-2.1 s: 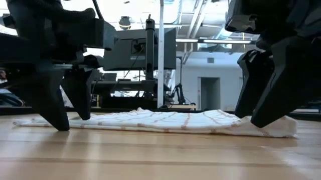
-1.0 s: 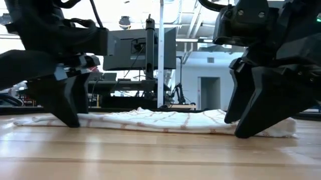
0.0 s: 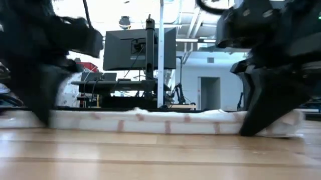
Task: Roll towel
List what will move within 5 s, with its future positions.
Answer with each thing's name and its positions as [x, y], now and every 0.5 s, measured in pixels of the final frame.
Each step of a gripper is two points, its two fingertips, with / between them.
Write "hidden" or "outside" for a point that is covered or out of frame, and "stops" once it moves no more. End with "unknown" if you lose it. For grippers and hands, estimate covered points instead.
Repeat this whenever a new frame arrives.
white checkered towel: [158, 123] [158, 112] [158, 114] [158, 116] [158, 108] [161, 114] [165, 120] stops
robot's left gripper: [43, 118]/[43, 118] outside [38, 82]/[38, 82] [56, 97]/[56, 97] [66, 81]/[66, 81] [78, 104]/[78, 104] [76, 99]/[73, 97] [96, 78]/[93, 76] [114, 78]/[112, 74] [108, 35]/[94, 25] [80, 64]/[58, 66]
robot's right gripper: [267, 147]/[267, 147] outside outside [295, 124]/[295, 124] [281, 105]/[281, 105] [266, 123]/[266, 123] [274, 113]/[271, 117] [253, 53]/[250, 67] [276, 90]/[263, 97] [288, 6]/[252, 33] outside/[288, 81]

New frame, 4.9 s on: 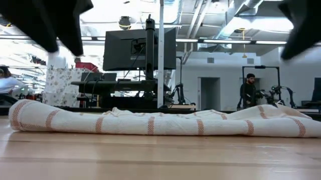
white checkered towel: [166, 122] [166, 122] [166, 122] [166, 122] [169, 122] [167, 116] [163, 108] [160, 107] [160, 115] [160, 117] [160, 119]
robot's left gripper: [84, 45]/[63, 40] [83, 101]/[64, 116] [83, 104]/[70, 121] [88, 105]/[79, 122] [93, 106]/[87, 121] [43, 110]/[43, 110] outside [42, 71]/[42, 71] [55, 94]/[55, 94] [68, 98]/[64, 96] [80, 69]/[74, 66]
robot's right gripper: outside/[285, 62] outside/[279, 107] [294, 136]/[261, 113] [269, 149]/[247, 122] [263, 144]/[251, 129] [293, 128]/[292, 128] outside [301, 97]/[301, 97] [277, 119]/[277, 119] [273, 122]/[268, 124] [243, 60]/[238, 73]

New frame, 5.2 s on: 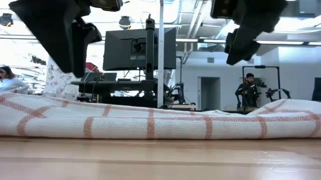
white checkered towel: [160, 121] [160, 123] [160, 125] [161, 125] [161, 125] [161, 126] [163, 127] stops
robot's left gripper: [85, 66]/[77, 61] [79, 111]/[72, 110] [68, 102]/[62, 99] [90, 39]/[86, 28] [94, 49]/[91, 38] [58, 94]/[46, 88] [29, 116]/[14, 117] [83, 21]/[75, 7] [109, 34]/[106, 20] [108, 24]/[100, 7] outside
robot's right gripper: [239, 49]/[232, 63] [242, 110]/[236, 115] [264, 126]/[254, 129] [268, 23]/[259, 40] [284, 55]/[274, 71] outside/[307, 131] outside/[313, 144] outside/[260, 1] [263, 40]/[256, 63] [298, 0]/[268, 37] outside/[315, 23]

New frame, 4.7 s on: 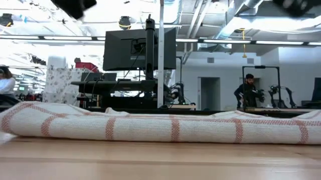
white checkered towel: [165, 127] [165, 127] [165, 127] [166, 127] [186, 126] [190, 125] [181, 123] [163, 104] [171, 100] [181, 117] [180, 122]
robot's left gripper: [85, 4]/outside [56, 29]/[15, 10] [59, 114]/[16, 128] [93, 110]/[75, 126] [107, 107]/[101, 122] [110, 115]/[106, 130] [72, 116]/[71, 116] outside [69, 49]/[69, 49] [112, 91]/[112, 91] [98, 111]/[98, 111]
robot's right gripper: outside outside outside outside/[296, 117] outside/[286, 132] [312, 158]/[288, 138] outside outside outside outside outside

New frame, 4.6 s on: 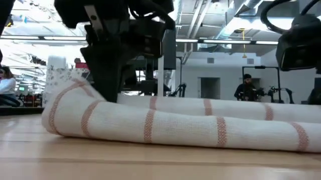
white checkered towel: [183, 122] [179, 122] [175, 122] [170, 120] [164, 116] [160, 116] [160, 118] [160, 122] [158, 126] stops
robot's left gripper: [108, 98]/[108, 98] [96, 111]/[96, 111] [97, 112]/[97, 112] [97, 93]/[96, 91] [80, 82]/[77, 74] [93, 79]/[91, 75] [131, 24]/[131, 14] [120, 85]/[120, 79] [71, 118]/[69, 112] [75, 74]/[71, 60] [133, 6]/outside
robot's right gripper: outside outside outside/[320, 127] [273, 89]/[271, 103] [266, 77]/[263, 94] [266, 77]/[262, 93] [251, 20]/[241, 43] [263, 104]/[253, 110] [257, 143]/[248, 144] [242, 66]/[231, 76] outside

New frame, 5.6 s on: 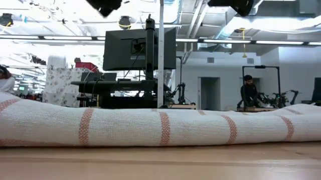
white checkered towel: [158, 127] [158, 127] [158, 127] [158, 127] [158, 127] [158, 126] [158, 123] [160, 107] [159, 88] [160, 101] [160, 82]
robot's left gripper: outside outside outside [65, 58]/[24, 60] [82, 106]/[59, 128] [95, 111]/[89, 131] [83, 132]/[83, 134] outside [28, 21]/[28, 21] [34, 73]/[34, 73] [21, 37]/[21, 37]
robot's right gripper: outside/[211, 4] outside outside outside/[291, 122] [317, 150]/[274, 120] [286, 143]/[260, 118] [290, 153]/[287, 151] outside outside outside outside

